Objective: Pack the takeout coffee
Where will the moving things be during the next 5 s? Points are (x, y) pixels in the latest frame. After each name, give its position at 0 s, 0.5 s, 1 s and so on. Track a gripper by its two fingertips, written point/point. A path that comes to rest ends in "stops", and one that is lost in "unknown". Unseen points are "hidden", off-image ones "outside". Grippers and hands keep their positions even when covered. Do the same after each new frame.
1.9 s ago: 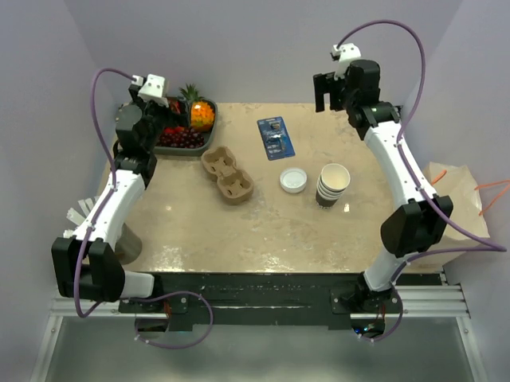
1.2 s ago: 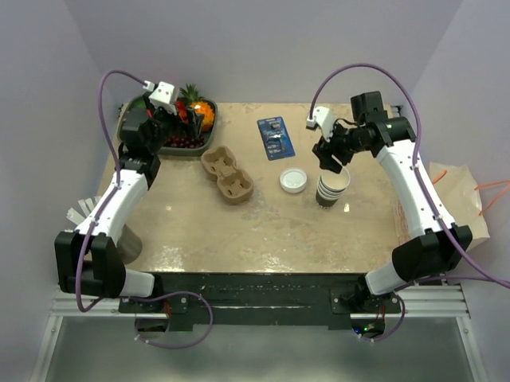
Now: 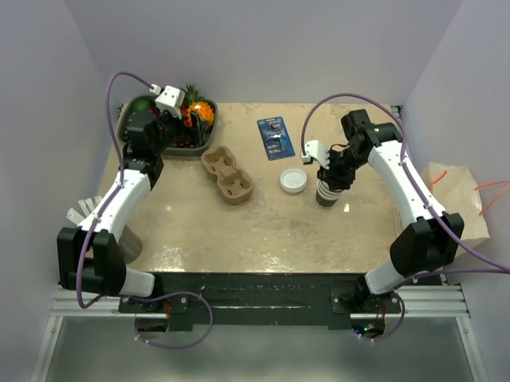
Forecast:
dark paper coffee cup: (333, 182) (333, 182) (332, 180) (334, 177) (338, 175) (337, 164) (327, 152) (308, 149) (289, 165) (272, 200) (267, 209)
stack of paper cups: (331, 187) (331, 187) (331, 186) (332, 184) (336, 181) (336, 168) (333, 157) stops
robot's left gripper: (182, 112)/(207, 121) (183, 115)/(208, 124) (183, 117)/(208, 126) (184, 118)/(208, 127) (185, 117)/(209, 126) (188, 120)/(212, 129) (193, 122)/(216, 131) (211, 120)/(233, 129) (199, 124)/(223, 128) (184, 126)/(211, 127) (183, 133)/(209, 134)
robot's right gripper: (331, 189)/(332, 179) (331, 189)/(331, 182) (331, 188)/(331, 185) (333, 181)/(333, 180) (338, 174)/(338, 173) (340, 160)/(340, 159) (337, 142)/(337, 142) (340, 104)/(340, 104) (287, 175)/(287, 175) (273, 199)/(272, 199) (269, 211)/(269, 210)

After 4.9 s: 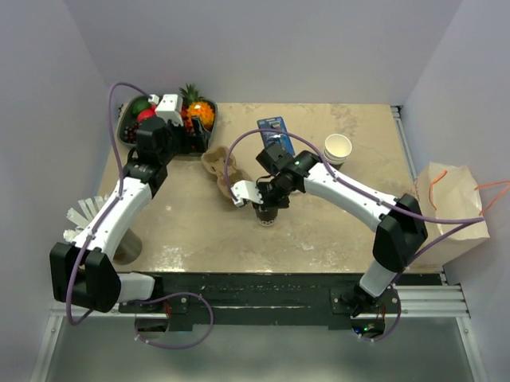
brown cardboard cup carrier: (227, 175) (227, 175) (227, 175) (227, 175) (228, 175) (232, 169) (239, 160) (243, 154) stops
robot's left gripper: (183, 133)/(209, 134) (182, 134)/(207, 134) (188, 138)/(212, 141) (196, 151)/(216, 164) (200, 178)/(214, 193) (215, 184)/(229, 197) (225, 163)/(241, 172) (218, 169)/(234, 181) (214, 171)/(229, 182) stops
robot's right gripper: (269, 209)/(268, 209) (276, 215)/(272, 203) (287, 171)/(287, 160) (301, 184)/(301, 175) (303, 180)/(303, 172) (304, 181)/(304, 172) (305, 180)/(305, 172) (305, 185)/(303, 179) (304, 186)/(302, 181) (302, 187)/(300, 183) (300, 189)/(298, 186)

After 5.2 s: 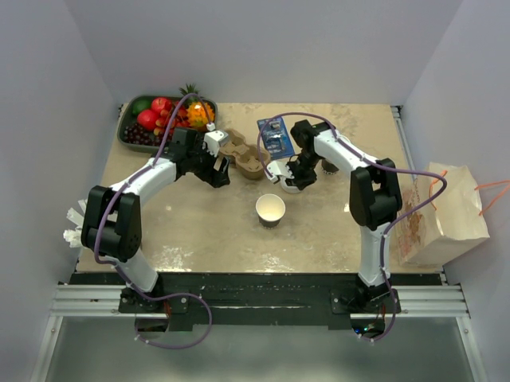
robot's left gripper: (213, 170)/(229, 182) (213, 170)/(229, 182) (214, 170)/(229, 182) (218, 171)/(231, 185) (230, 154)/(235, 175) (229, 162)/(234, 182) (223, 161)/(232, 179) (214, 165)/(227, 179) stops
robot's right gripper: (300, 190)/(299, 187) (299, 186)/(299, 186) (295, 181)/(295, 180) (296, 183)/(296, 183) (295, 182)/(295, 182) (294, 176)/(294, 170) (281, 161)/(284, 157) (277, 173)/(280, 170) (280, 174)/(283, 171) stops

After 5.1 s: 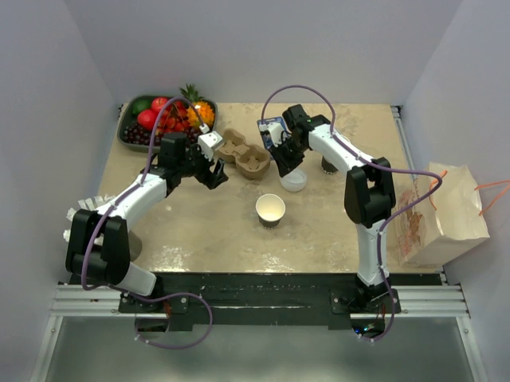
white plastic lid: (293, 179) (293, 179) (292, 178) (289, 176) (283, 173) (276, 171) (274, 178) (276, 190) (276, 198) stops
robot's left gripper: (214, 164)/(227, 178) (214, 164)/(227, 178) (214, 165)/(227, 178) (214, 165)/(227, 178) (217, 166)/(229, 180) (224, 158)/(233, 180) (237, 162)/(245, 189) (253, 171)/(260, 197) (261, 173)/(267, 200) (267, 177)/(272, 204) (269, 181)/(273, 207)
robot's right gripper: (281, 176)/(284, 174) (281, 177)/(284, 175) (281, 178)/(283, 177) (283, 177)/(283, 177) (283, 164)/(283, 164) (274, 162)/(274, 162) (283, 179)/(283, 179) (280, 187)/(280, 187) (279, 191)/(279, 191) stops

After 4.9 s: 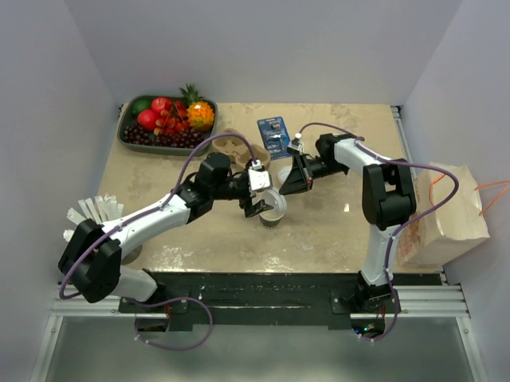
robot's right gripper: (279, 192)/(279, 193) (279, 192)/(279, 194) (280, 192)/(280, 195) (282, 194)/(282, 196) (284, 195)/(284, 194) (288, 198)/(287, 194) (280, 199)/(279, 191) (278, 199)/(278, 195) (278, 198)/(278, 198) (276, 193)/(276, 193) (276, 198)/(276, 198)

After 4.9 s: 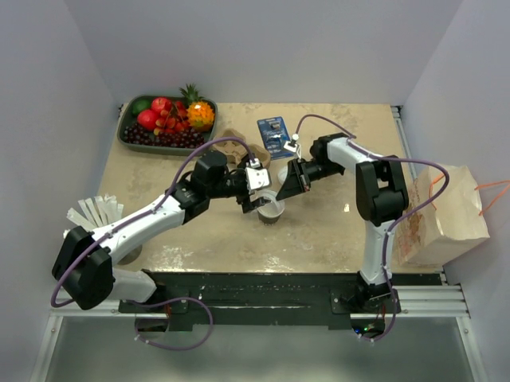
dark paper coffee cup: (270, 208) (273, 207) (277, 205) (280, 201) (277, 207) (273, 213) (270, 217) stops
robot's left gripper: (264, 172)/(270, 200) (265, 174)/(271, 201) (260, 183)/(266, 209) (260, 183)/(267, 207) (262, 179)/(272, 202) (263, 180)/(272, 204) (266, 183)/(273, 209) (266, 184)/(272, 210) (267, 186)/(272, 211) stops

